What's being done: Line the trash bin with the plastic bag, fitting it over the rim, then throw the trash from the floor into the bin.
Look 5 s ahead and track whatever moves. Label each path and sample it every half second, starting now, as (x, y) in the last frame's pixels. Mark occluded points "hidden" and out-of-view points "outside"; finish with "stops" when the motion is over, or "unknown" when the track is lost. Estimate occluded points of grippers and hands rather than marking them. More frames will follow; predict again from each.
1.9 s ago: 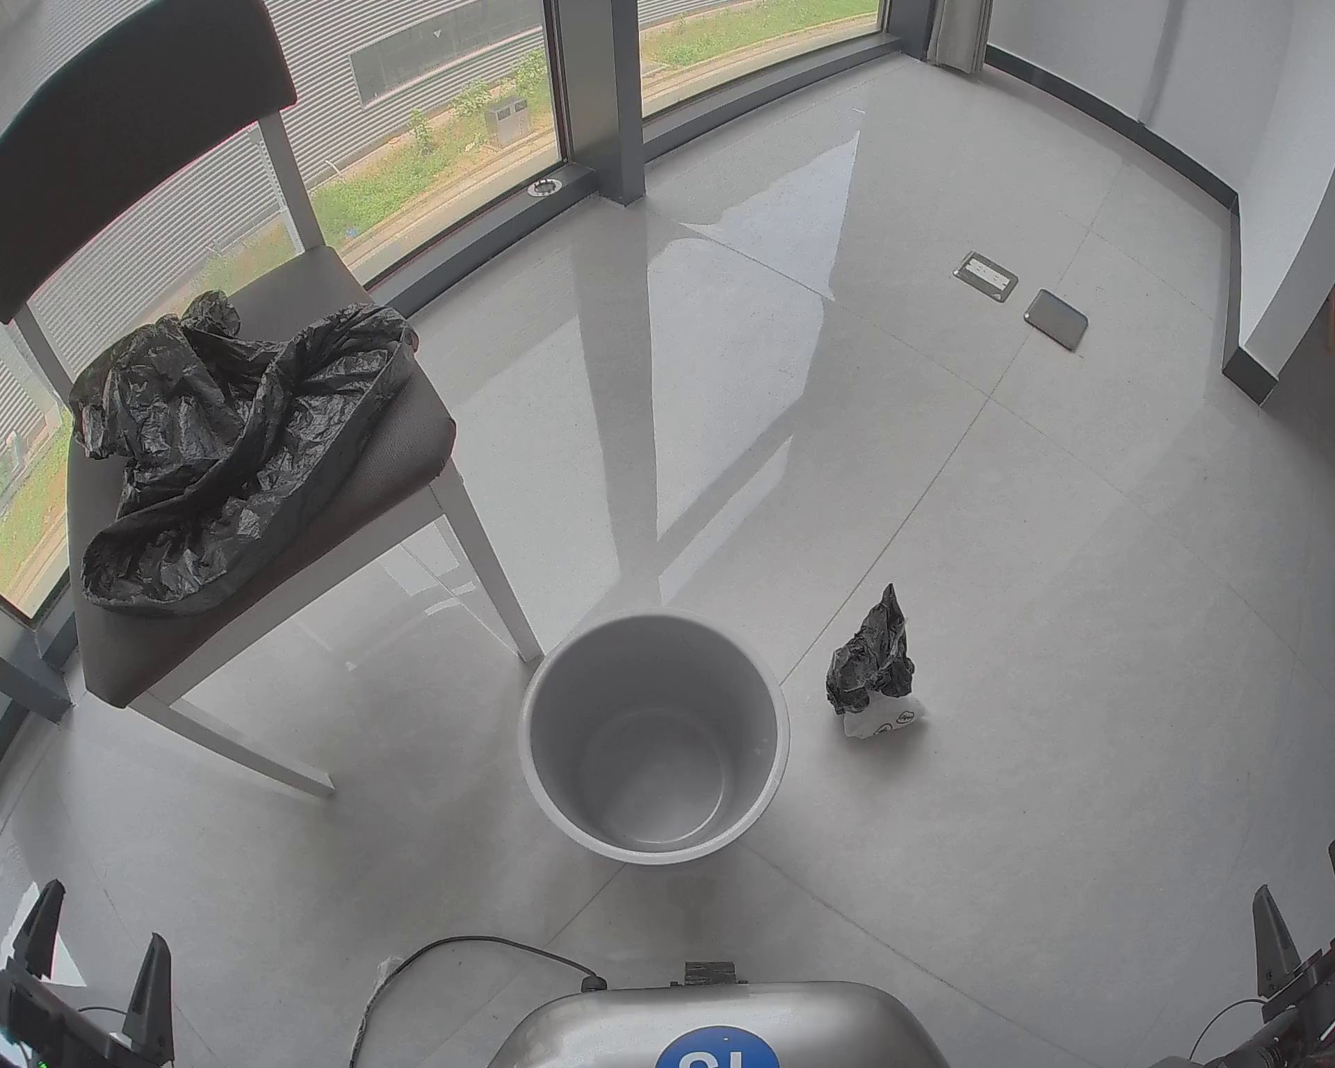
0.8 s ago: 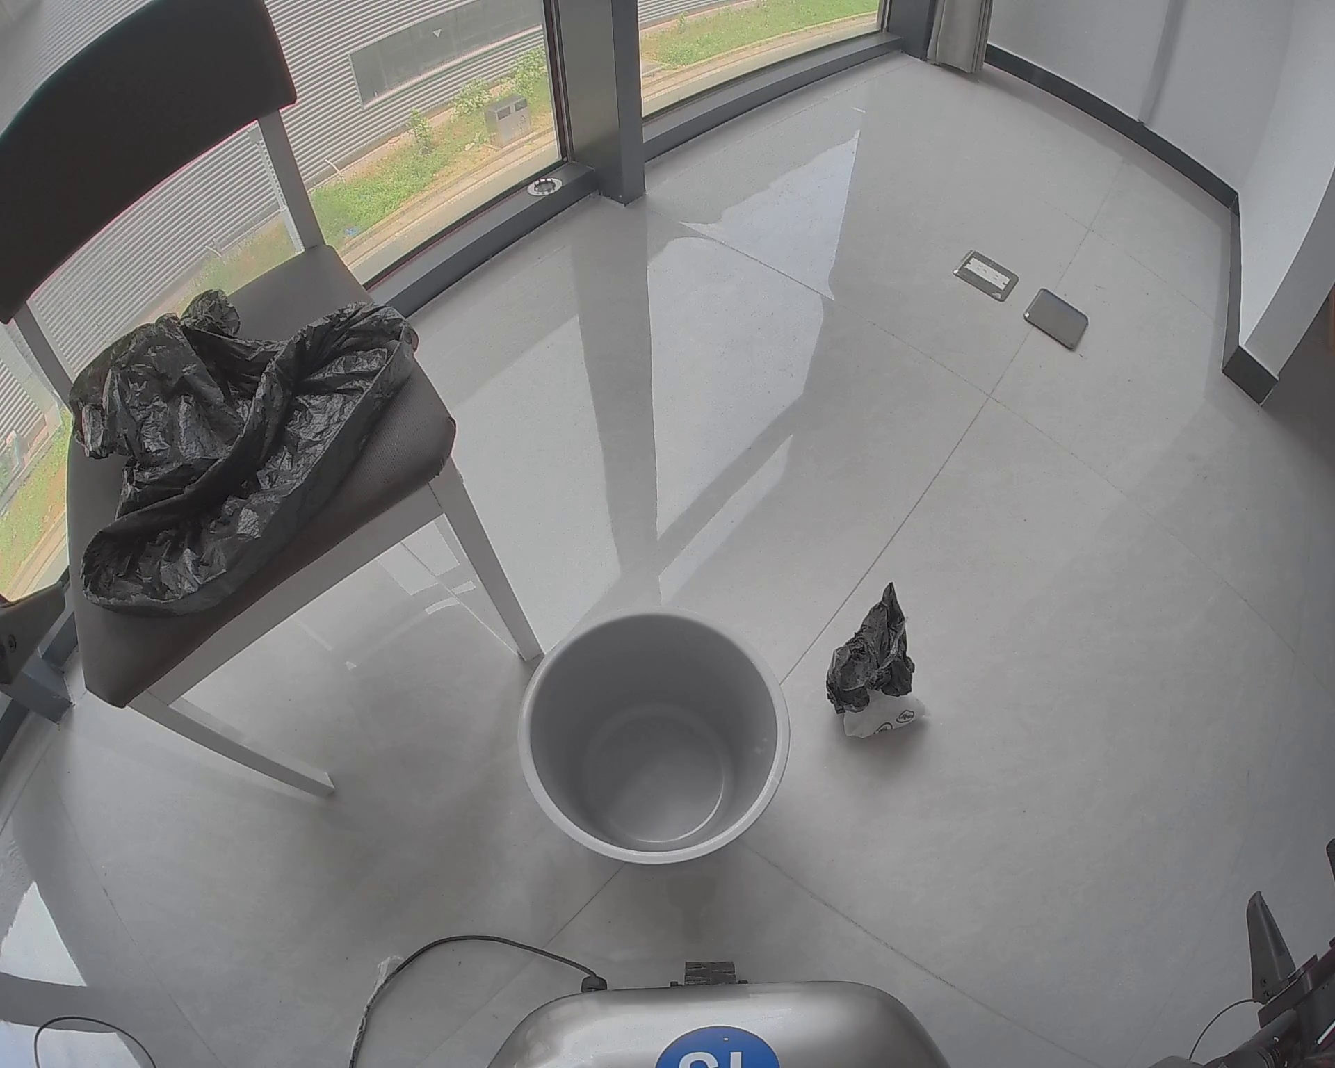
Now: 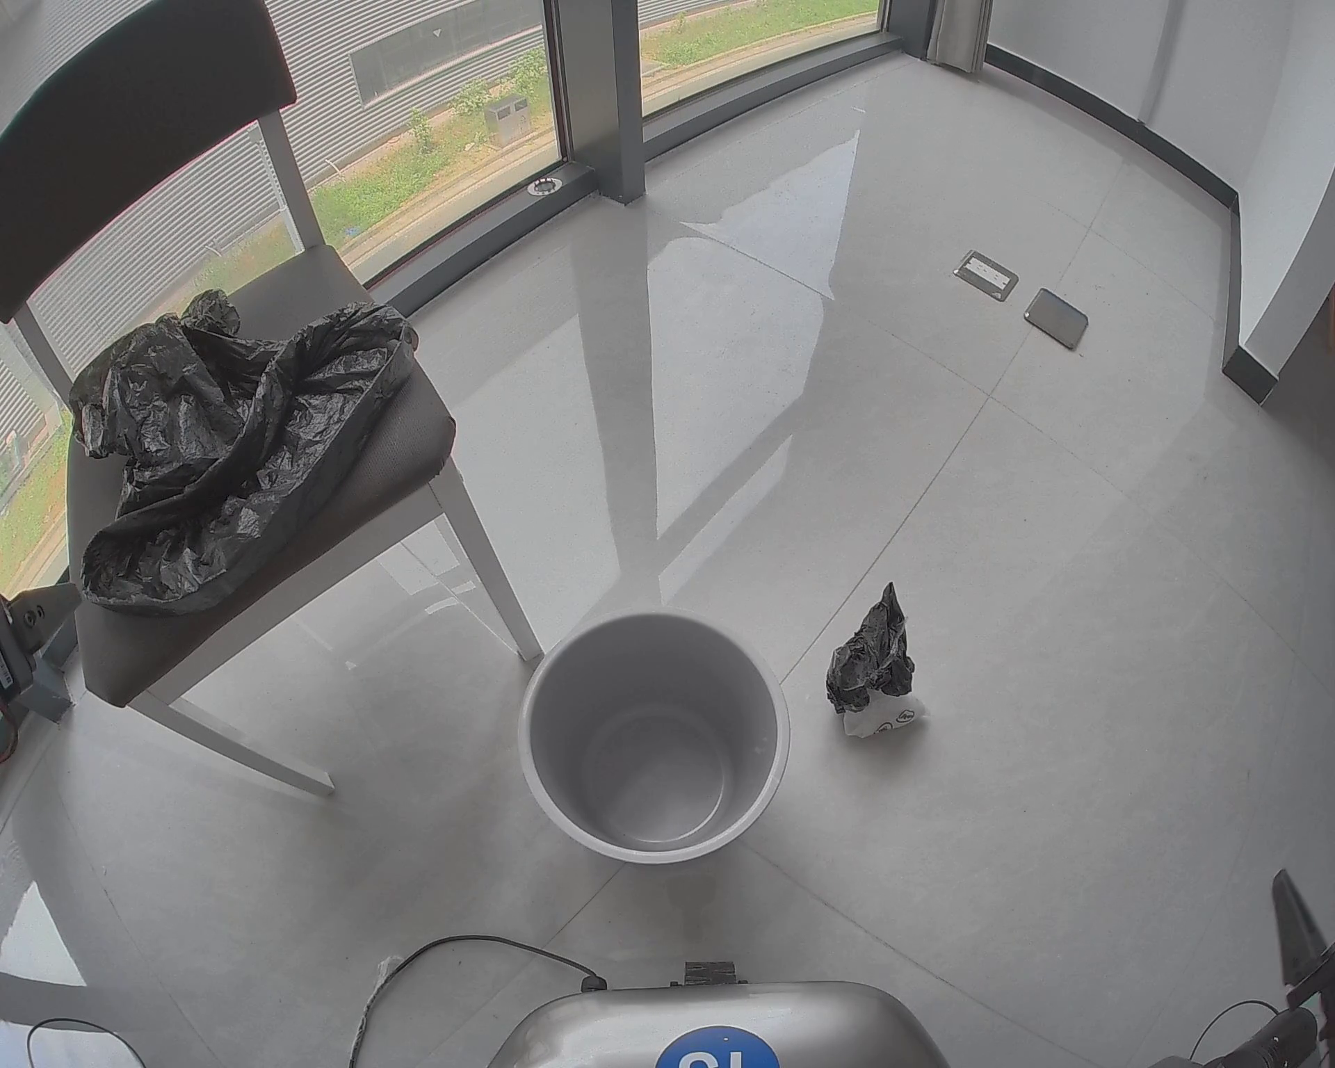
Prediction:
black plastic bin bag: (234, 446) (234, 446) (234, 446) (234, 446) (234, 446) (234, 446) (230, 455) (226, 466) (222, 476) (233, 564) (216, 722)
robot's left gripper: (18, 639) (19, 624) (38, 647) (59, 639) (74, 614) (88, 610) (93, 609) (90, 622) (75, 632) (28, 679) outside
robot's right gripper: (1329, 870) outside outside outside outside outside outside outside outside outside outside

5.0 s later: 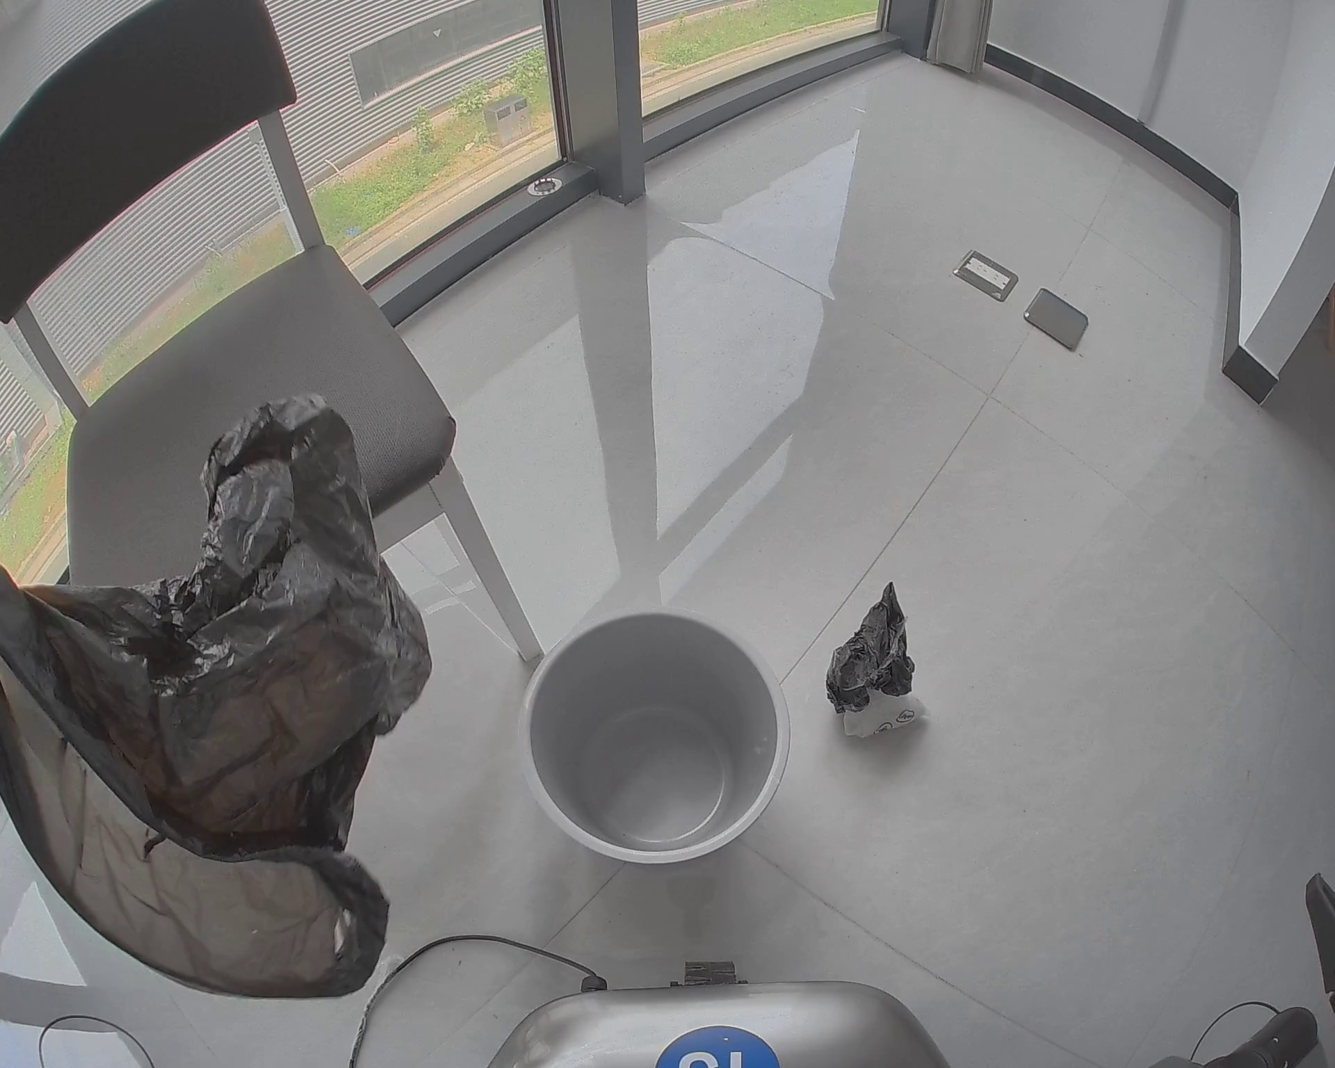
black plastic bin bag: (217, 722) (204, 730) (229, 688) (423, 590) (555, 463) (574, 462) (594, 460) (609, 452) (607, 420) (605, 388) (635, 459)
robot's left gripper: outside outside (0, 452) (264, 308) (453, 183) (528, 145) (532, 157) (541, 130) (551, 97) (563, 63) (562, 59)
robot's right gripper: outside outside (1308, 850) (1250, 769) (1108, 675) (968, 614) (878, 664) (833, 669) (769, 593) (708, 566) (699, 578)

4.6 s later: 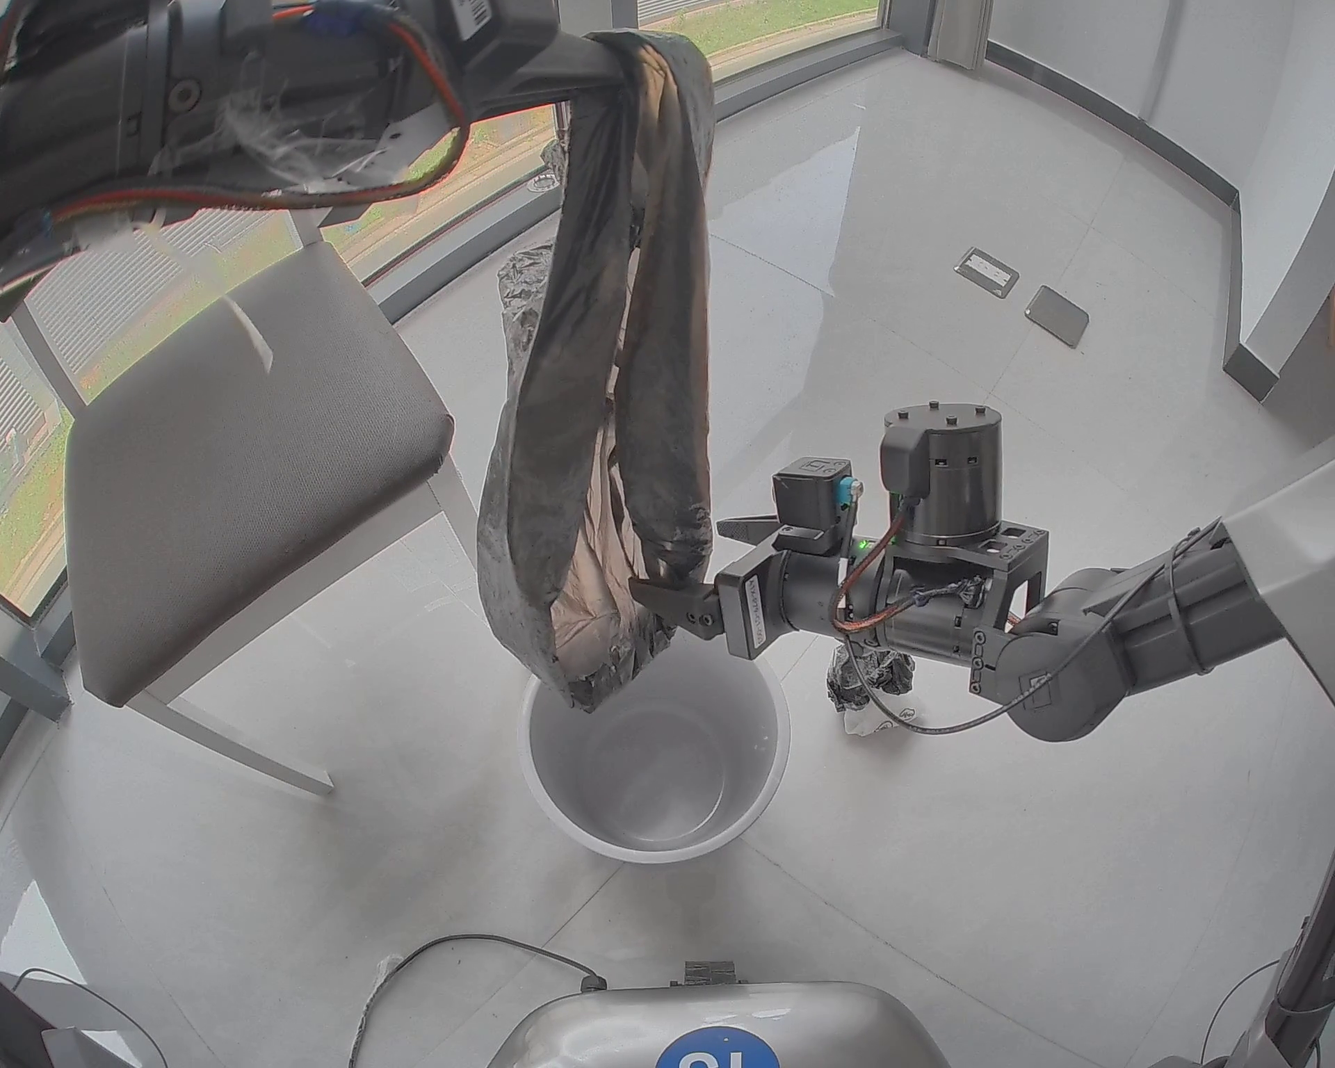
black plastic bin bag: (605, 382) (642, 479) (680, 576) (657, 771) (640, 772) (667, 743) (656, 722) (655, 714) stops
robot's left gripper: (564, 60) (561, 63) (520, 304) (418, 580) (449, 645) (545, 637) (492, 586) (507, 546) (497, 575) (533, 559) (500, 573)
robot's right gripper: (702, 561) (704, 585) (837, 748) (885, 867) (798, 824) (812, 771) (787, 748) (804, 751) (843, 759) (837, 728) (833, 713)

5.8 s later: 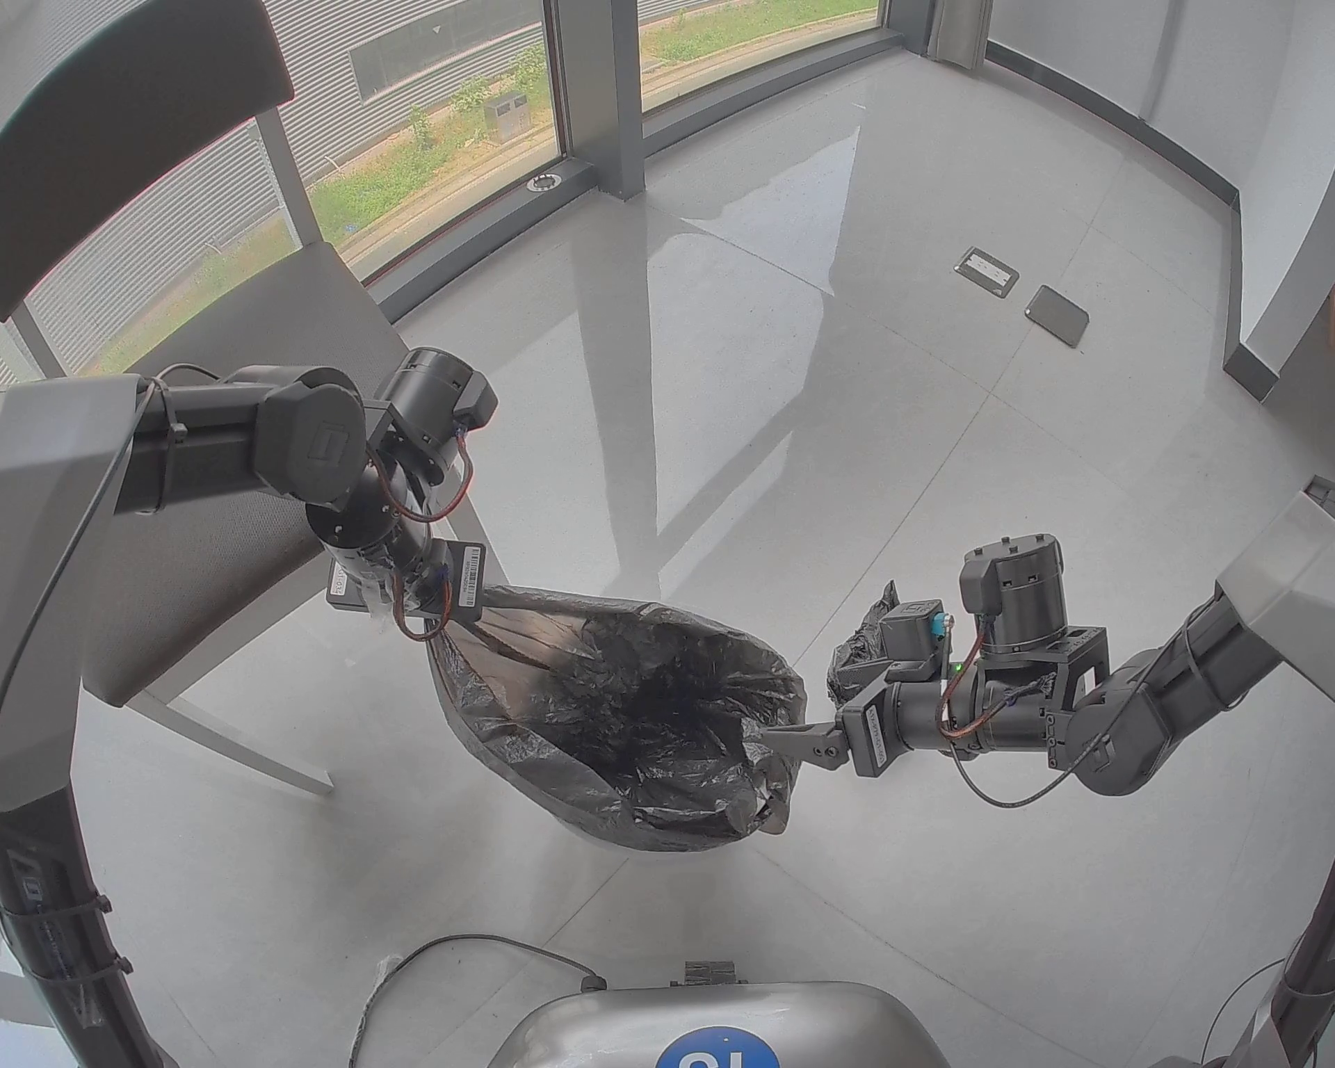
black plastic bin bag: (630, 718) (640, 724) (651, 730) stops
crumpled black and white trash: (874, 670) (874, 670) (874, 670) (874, 670) (874, 670) (874, 670) (874, 670) (872, 670) (868, 670) (864, 670) (873, 640)
robot's left gripper: (421, 601) (418, 618) (422, 600) (480, 579) (497, 574) (510, 501) (506, 520) (483, 530) (474, 514) (465, 510) (455, 529)
robot's right gripper: (826, 705) (822, 706) (806, 699) (820, 704) (910, 652) (960, 580) (989, 608) (944, 588) (902, 611) (879, 645) (889, 625)

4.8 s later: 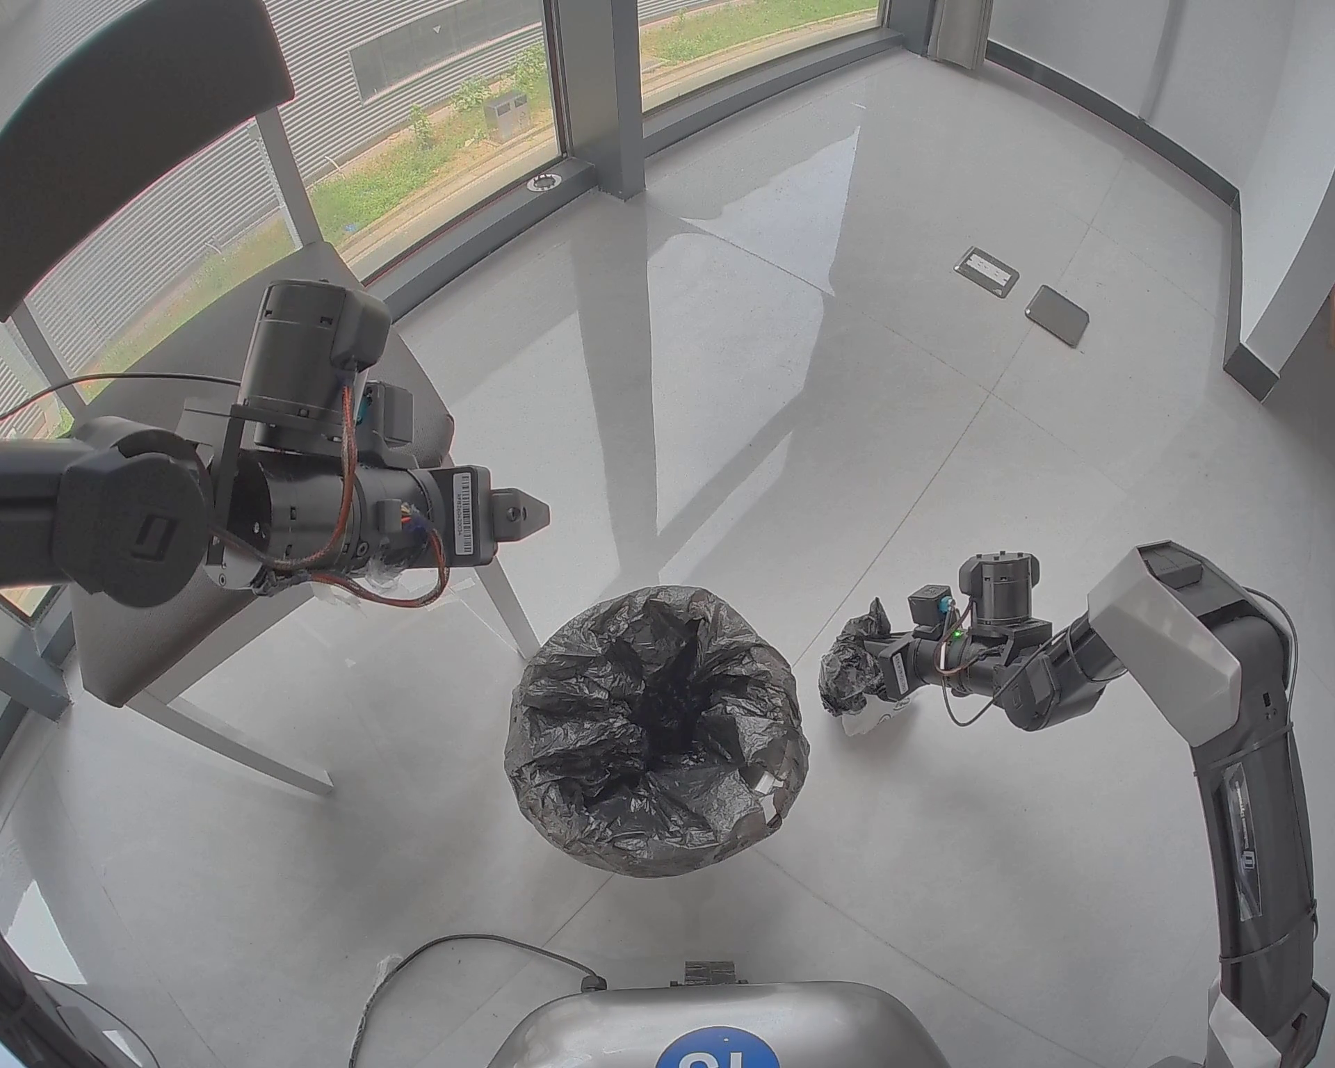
crumpled black and white trash: (861, 670) (891, 597) (859, 591) (768, 645) (661, 678) (645, 730) (645, 742) (654, 747) (667, 750) (681, 753) (685, 750)
robot's left gripper: (461, 520) (459, 552) (475, 642) (447, 658) (375, 578) (366, 565) (352, 564) (338, 566) (347, 563) (379, 545) (385, 546)
robot's right gripper: (881, 645) (916, 573) (917, 548) (818, 614) (695, 649) (665, 701) (659, 718) (677, 721) (683, 707) (679, 676) (693, 690)

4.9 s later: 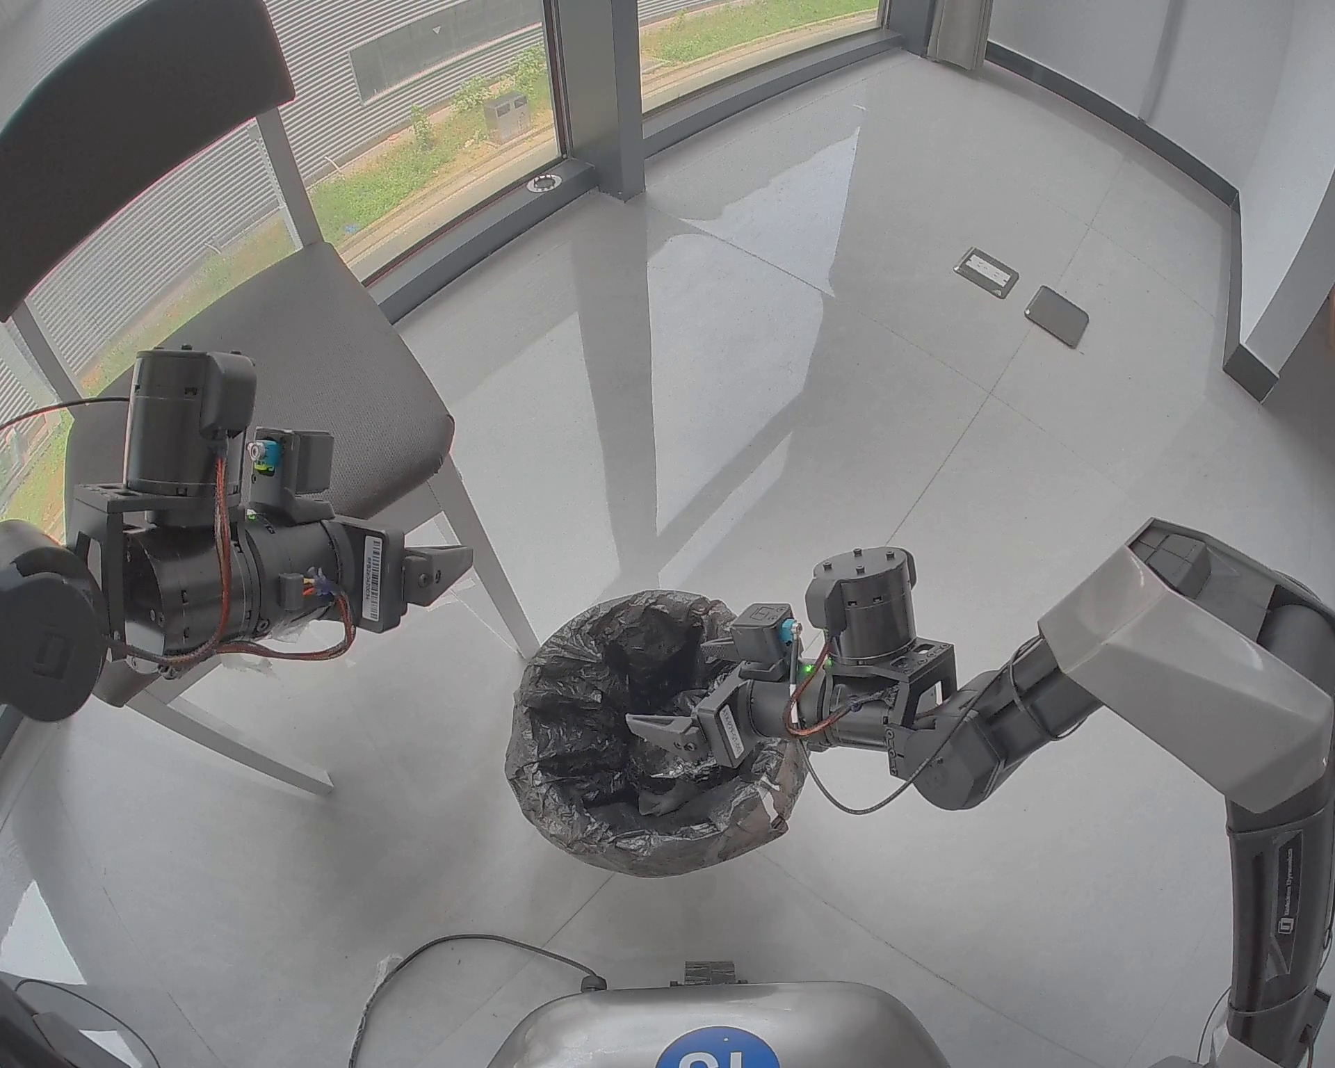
robot's left gripper: (384, 546) (390, 555) (397, 556) (396, 558) (400, 559) (395, 559) (389, 573) (303, 587) (28, 682) outside outside
robot's right gripper: (689, 686) (758, 707) (755, 698) (685, 699) (592, 732) (556, 764) (711, 701) (1054, 613) (1226, 640) (1324, 807) (1322, 892)

